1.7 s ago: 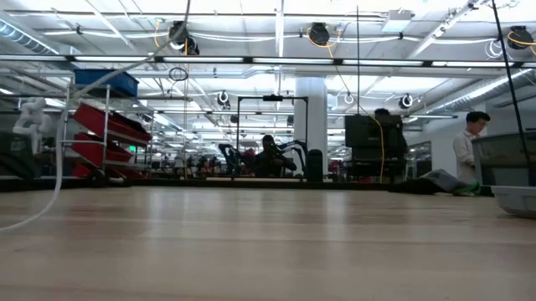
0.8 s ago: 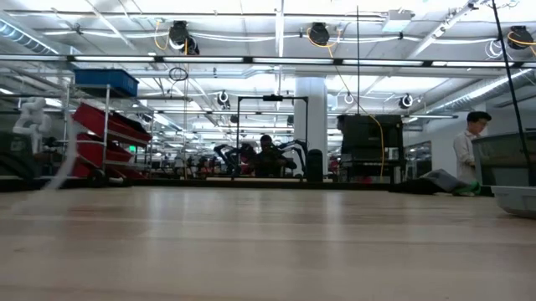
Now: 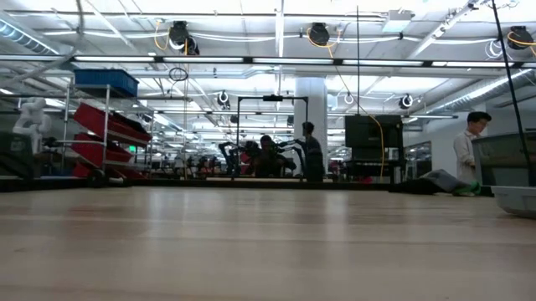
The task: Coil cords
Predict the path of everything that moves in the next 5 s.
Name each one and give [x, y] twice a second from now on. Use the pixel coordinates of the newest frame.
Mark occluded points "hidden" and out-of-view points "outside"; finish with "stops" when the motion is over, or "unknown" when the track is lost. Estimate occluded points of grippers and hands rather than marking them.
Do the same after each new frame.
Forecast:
white cord: [74, 48] [75, 47] hidden hidden hidden hidden [136, 17] [243, 4] hidden hidden [234, 19]

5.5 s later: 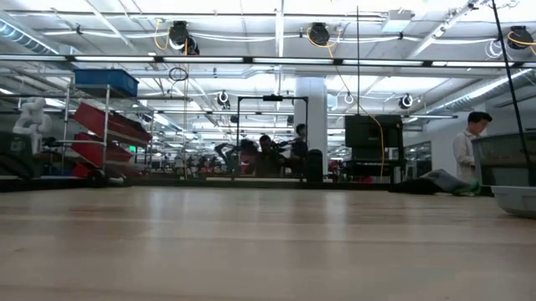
white cord: hidden hidden [147, 115] [142, 115] [141, 115] [153, 115] hidden hidden hidden hidden [181, 69]

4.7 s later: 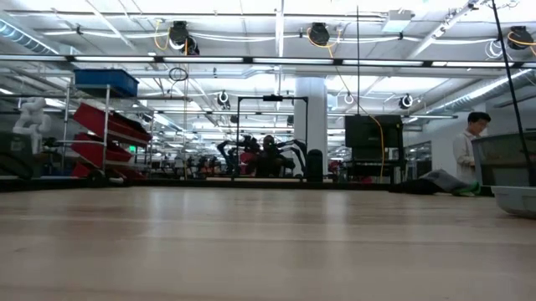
white cord: hidden [181, 69] hidden hidden [223, 17] hidden hidden [232, 4] hidden hidden hidden

